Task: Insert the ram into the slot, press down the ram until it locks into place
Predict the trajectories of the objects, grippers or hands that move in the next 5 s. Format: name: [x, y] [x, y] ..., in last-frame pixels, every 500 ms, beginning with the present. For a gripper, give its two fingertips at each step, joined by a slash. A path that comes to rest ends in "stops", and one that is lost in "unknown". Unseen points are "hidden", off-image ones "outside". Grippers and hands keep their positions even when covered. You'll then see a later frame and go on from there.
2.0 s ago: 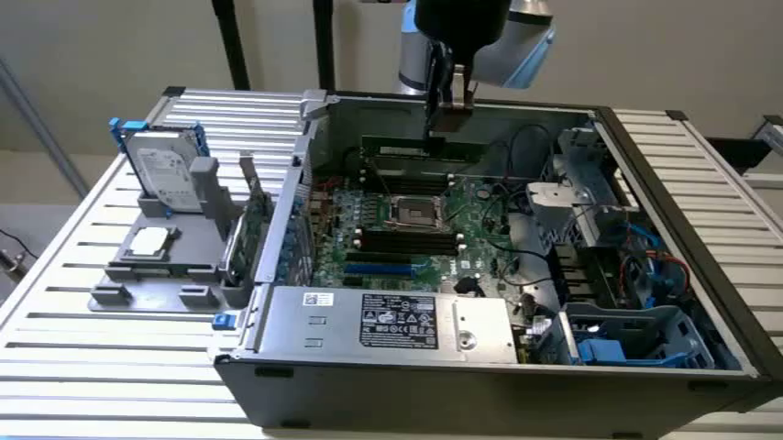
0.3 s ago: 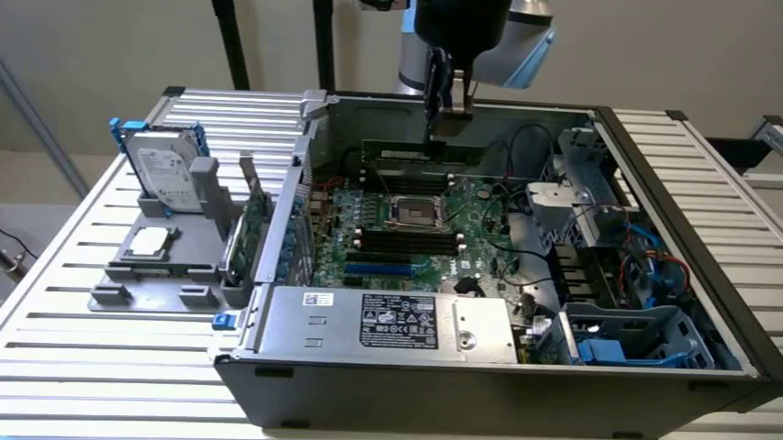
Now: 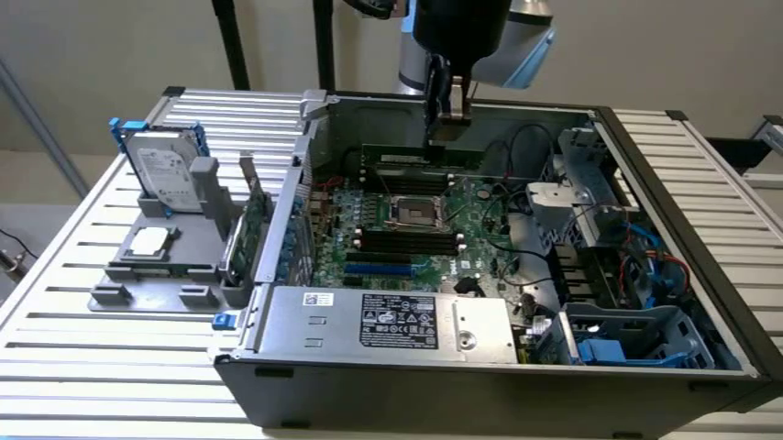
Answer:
green RAM stick: [422, 158] [421, 164] [420, 170] [420, 176] [419, 182] [417, 188] [416, 191] [416, 195] [416, 199] [415, 204] [415, 210]
gripper: [435, 141]/[435, 143] [434, 147]/[434, 149] [433, 153]/[433, 155] [431, 159]/[432, 161] [430, 165]/[430, 167] [429, 170]/[429, 172] [427, 173]/[428, 175] [426, 177]/[426, 179] [425, 182]/[425, 184] [424, 188]/[424, 189] [423, 193]/[423, 195]

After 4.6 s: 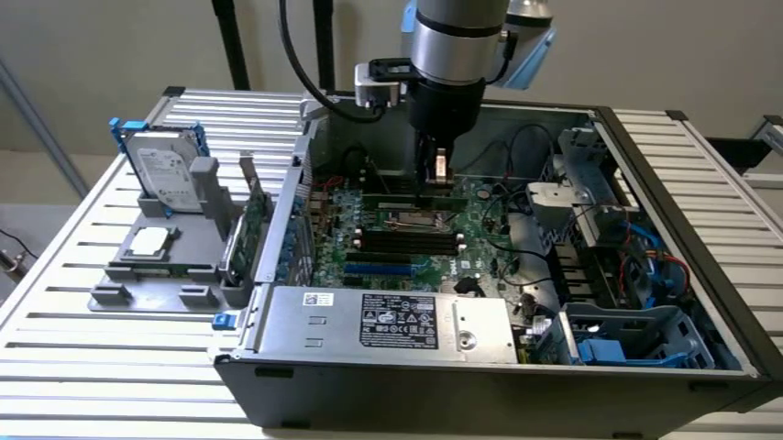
green RAM stick: [415, 205] [415, 211] [414, 216] [414, 221] [413, 226] [412, 229] stops
gripper: [424, 189]/[424, 190] [423, 194]/[423, 196] [422, 199]/[422, 201] [421, 205]/[421, 206] [420, 210]/[421, 211] [420, 213]/[421, 214] stops

